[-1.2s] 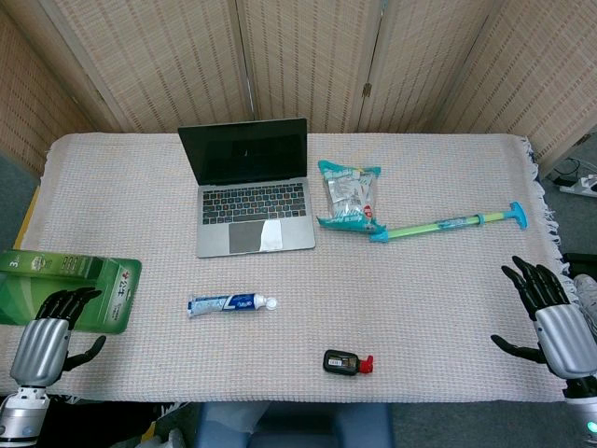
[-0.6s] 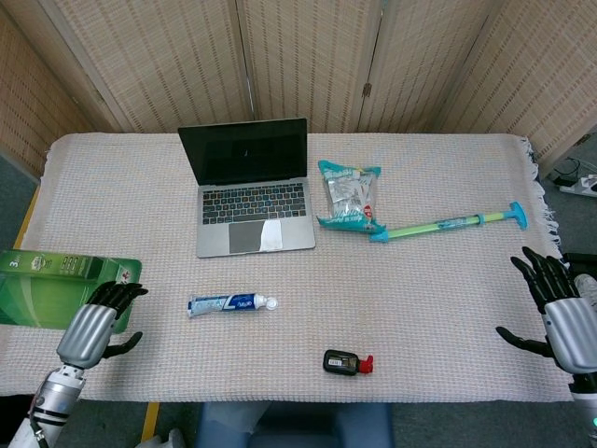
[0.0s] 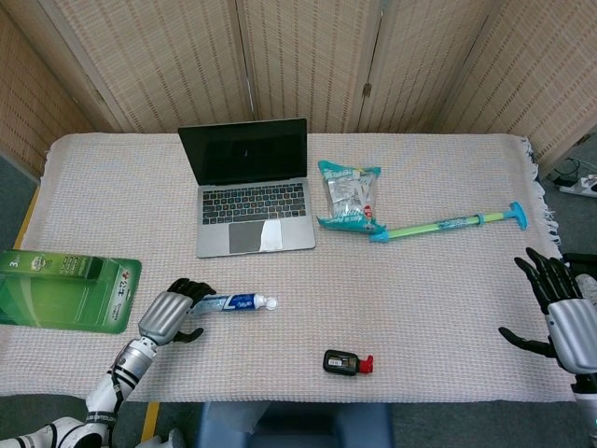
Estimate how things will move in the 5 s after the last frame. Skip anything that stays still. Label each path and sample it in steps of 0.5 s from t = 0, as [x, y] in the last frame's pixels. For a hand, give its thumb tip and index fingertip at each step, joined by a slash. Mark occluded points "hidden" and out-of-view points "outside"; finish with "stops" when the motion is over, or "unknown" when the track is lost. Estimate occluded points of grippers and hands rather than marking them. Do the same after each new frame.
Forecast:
blue and white toothpaste tube: [230, 303] [230, 303] [231, 300] [234, 291] [256, 295] [282, 309] [291, 316] [285, 317] [279, 315] [276, 308] [278, 306]
left robot hand: [202, 329]/[215, 292] [211, 320]/[221, 291] [210, 311]/[215, 291] [213, 304]/[216, 288] [233, 309]/[237, 292] [256, 322]/[262, 304] [265, 329]/[271, 310] [262, 330]/[268, 312] [258, 328]/[263, 310] [255, 323]/[260, 305] [257, 322]/[263, 303]
right robot hand: [499, 329]/[515, 258] [500, 329]/[515, 258] [501, 329]/[516, 258] [496, 329]/[510, 258] [450, 327]/[450, 257] [383, 325]/[366, 258] [341, 322]/[316, 257] [326, 315]/[297, 250] [322, 324]/[294, 254] [318, 348]/[292, 269] [299, 357]/[270, 278]

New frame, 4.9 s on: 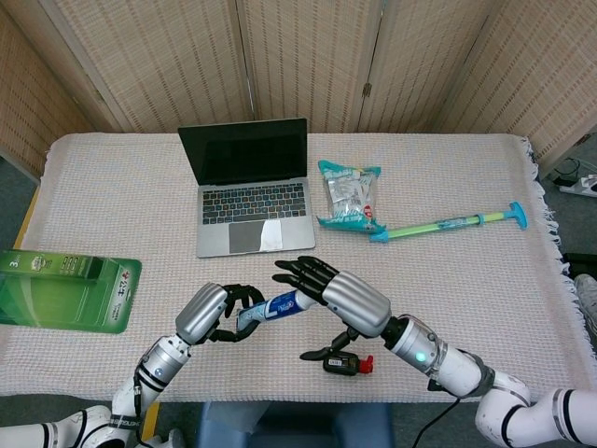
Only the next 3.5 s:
blue and white toothpaste tube: [278, 306] [275, 306] [270, 307] [267, 306] [264, 304] [239, 295] [215, 294] [207, 297]
left robot hand: [257, 322]/[263, 303] [256, 321]/[260, 302] [250, 319]/[256, 301] [248, 318]/[254, 300] [246, 316]/[252, 298] [220, 308]/[226, 290] [196, 307]/[201, 287] [172, 304]/[173, 264]
right robot hand: [300, 357]/[272, 277] [287, 359]/[258, 281] [285, 362]/[257, 286] [287, 361]/[258, 284] [290, 358]/[262, 281] [320, 339]/[299, 261] [355, 321]/[343, 243] [410, 306]/[403, 233]

